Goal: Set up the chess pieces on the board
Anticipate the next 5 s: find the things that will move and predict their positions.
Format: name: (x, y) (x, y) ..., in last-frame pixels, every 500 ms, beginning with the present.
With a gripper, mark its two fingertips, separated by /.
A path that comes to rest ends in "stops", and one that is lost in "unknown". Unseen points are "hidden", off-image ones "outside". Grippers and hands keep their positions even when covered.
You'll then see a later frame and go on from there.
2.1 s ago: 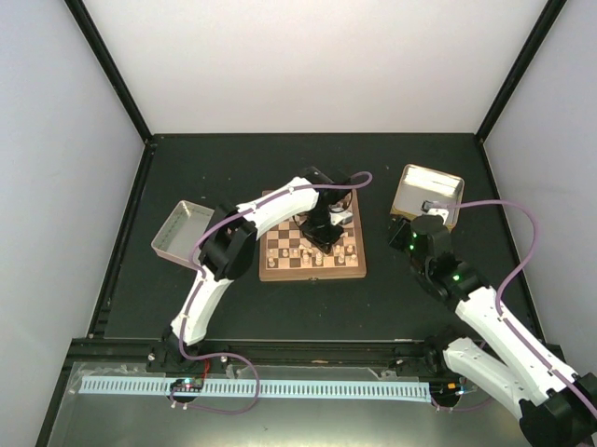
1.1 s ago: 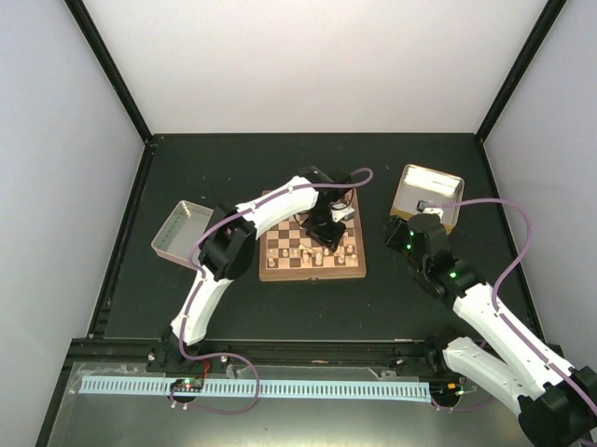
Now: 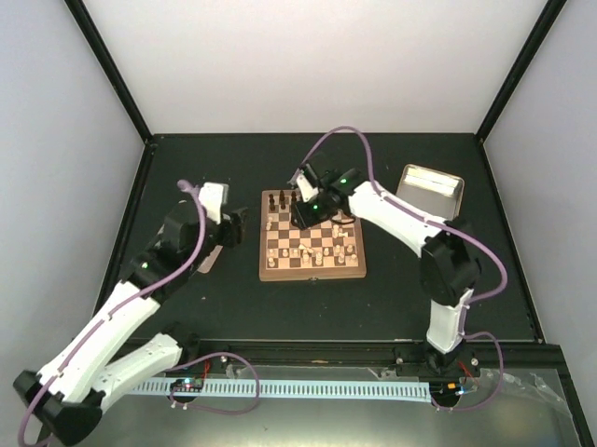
left gripper: (241, 228)/(247, 209) (231, 226)/(231, 204) (231, 226)/(231, 205) (232, 226)/(232, 205) (232, 226)/(233, 205) (233, 226)/(234, 205) (234, 226)/(235, 205) (237, 228)/(240, 206) (241, 229)/(245, 208) (243, 230)/(247, 209) (255, 233)/(259, 216)
right gripper: (292, 223)/(302, 228) (297, 239)/(307, 242) (298, 246)/(308, 245) (300, 246)/(307, 244) (301, 243)/(308, 241) (302, 242)/(310, 241) (302, 243)/(310, 241) (299, 234)/(309, 234) (297, 229)/(308, 229) (301, 241)/(309, 240) (295, 234)/(301, 236)

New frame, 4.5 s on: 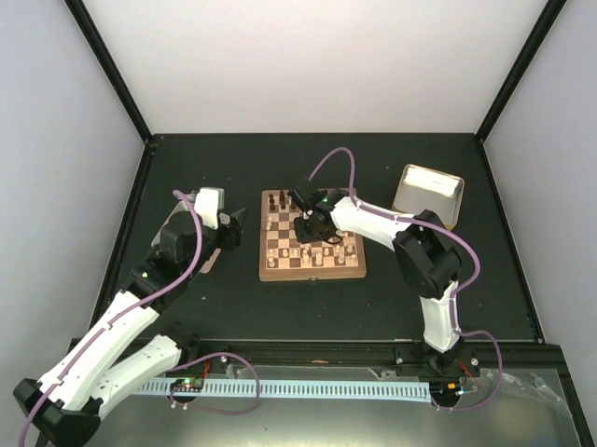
white chess bishop: (308, 242) hidden hidden (284, 236) (281, 240) (281, 241) (284, 241) hidden hidden hidden hidden
left gripper: (243, 230)/(246, 209) (254, 233)/(258, 215) (265, 236)/(270, 222) (277, 239)/(282, 231) (279, 244)/(283, 237) (283, 249)/(283, 243) (284, 245)/(285, 241) (283, 253)/(286, 250) (282, 266)/(286, 262) (292, 266)/(298, 263) (293, 265)/(298, 263)
right gripper: (301, 241)/(310, 240) (296, 235)/(302, 236) (290, 228)/(294, 232) (283, 230)/(285, 235) (280, 236)/(282, 241) (281, 235)/(283, 241) (282, 234)/(286, 243) (305, 223)/(310, 236) (336, 208)/(342, 226) (341, 207)/(347, 226) (342, 207)/(348, 227)

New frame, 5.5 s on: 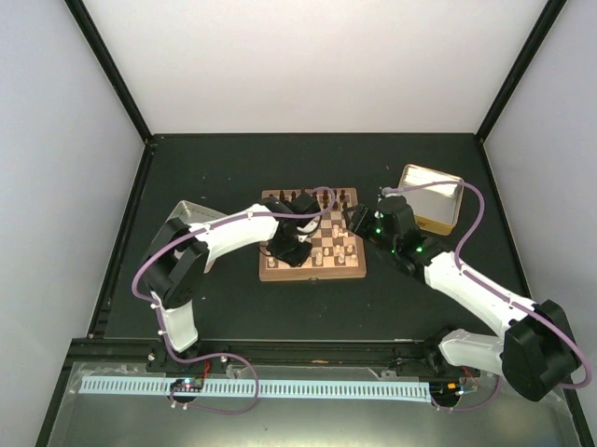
left gripper: (293, 263)/(299, 261) (292, 263)/(301, 259) (287, 253)/(295, 247) (274, 235)/(282, 230) (270, 230)/(278, 230) (270, 229)/(276, 229) (289, 233)/(292, 231) (306, 238)/(307, 234) (310, 239)/(310, 234) (313, 239)/(312, 232) (315, 235)/(314, 230)
right gripper: (344, 209)/(350, 229) (345, 209)/(351, 229) (344, 212)/(350, 231) (342, 214)/(349, 233) (341, 215)/(348, 234) (337, 217)/(344, 234) (318, 221)/(324, 232) (306, 226)/(309, 231) (307, 229)/(309, 232) (309, 225)/(312, 231) (311, 220)/(314, 228)

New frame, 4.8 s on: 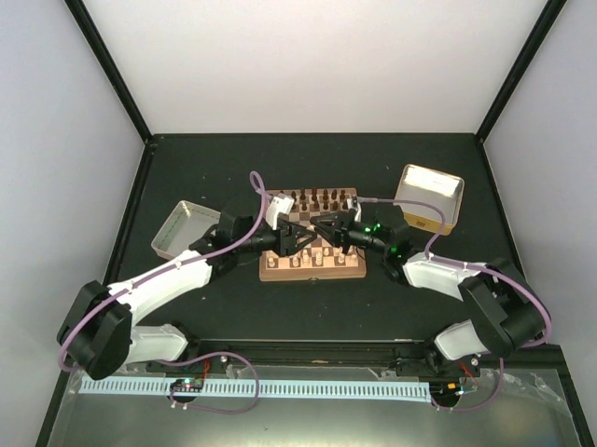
white chess bishop: (312, 229) (312, 227) (312, 229) (311, 235) (326, 250) hidden hidden hidden hidden hidden (328, 258)
left gripper: (316, 237)/(314, 232) (313, 232)/(313, 226) (314, 232)/(314, 228) (309, 237)/(310, 232) (323, 251)/(328, 248) (328, 259)/(334, 257) (327, 264)/(333, 264) (326, 264)/(333, 264) (327, 264)/(335, 264) (329, 263)/(337, 263) (331, 257)/(339, 255)
right gripper: (311, 220)/(314, 229) (312, 221)/(313, 227) (312, 222)/(315, 231) (346, 213)/(356, 228) (376, 216)/(383, 233) stops

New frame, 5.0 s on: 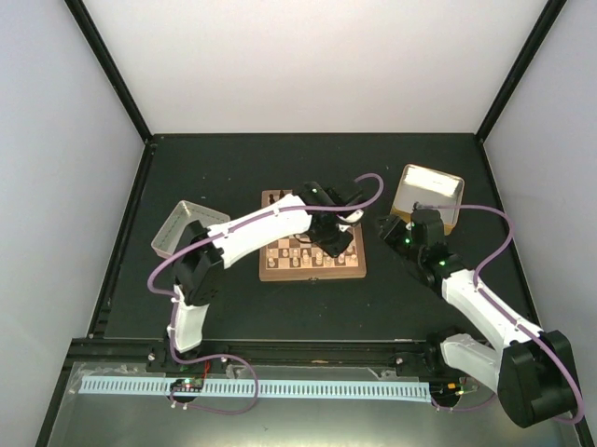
white chess knight: hidden (336, 231) (336, 231) (335, 230) (326, 224) (316, 217) (307, 220) (302, 218) (300, 215) (300, 214) (299, 221)
left gripper: (331, 256)/(340, 254) (298, 252)/(306, 245) (260, 253)/(266, 232) (256, 249)/(262, 227) (264, 251)/(271, 230) (271, 254)/(281, 232) (290, 247)/(300, 232) (299, 238)/(307, 227) (302, 230)/(306, 221) (304, 225)/(305, 219) (302, 231)/(302, 227)
right gripper: (377, 219)/(383, 237) (360, 209)/(370, 224) (333, 226)/(342, 229) (331, 226)/(337, 227) (322, 219)/(327, 221) (313, 212)/(317, 215) (305, 215)/(308, 219) (301, 212)/(304, 217) (299, 208)/(303, 215) (299, 208)/(304, 216) (299, 210)/(303, 220)

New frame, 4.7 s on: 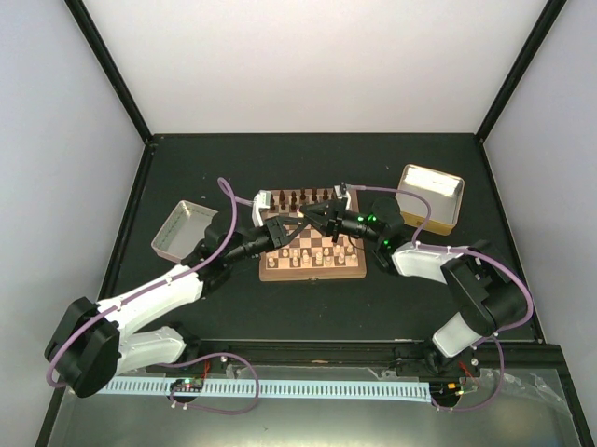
white chess knight: (300, 214) (299, 224) (293, 238) (274, 261) (280, 248) (281, 244) (282, 234) (284, 226) (284, 225) (285, 226) (278, 249)
left gripper: (304, 223)/(304, 219) (302, 235)/(302, 231) (294, 250)/(294, 246) (269, 273)/(272, 268) (276, 259)/(278, 254) (282, 251)/(283, 245) (286, 241)/(285, 232) (286, 233)/(285, 224) (283, 231)/(283, 224) (284, 230)/(284, 225) (273, 252)/(275, 247)
right gripper: (299, 208)/(304, 217) (299, 212)/(303, 222) (301, 215)/(306, 226) (308, 216)/(317, 226) (286, 233)/(290, 239) (281, 237)/(284, 242) (283, 229)/(285, 235) (285, 221)/(287, 229) (287, 219)/(288, 228) (288, 220)/(289, 230) (306, 221)/(308, 234)

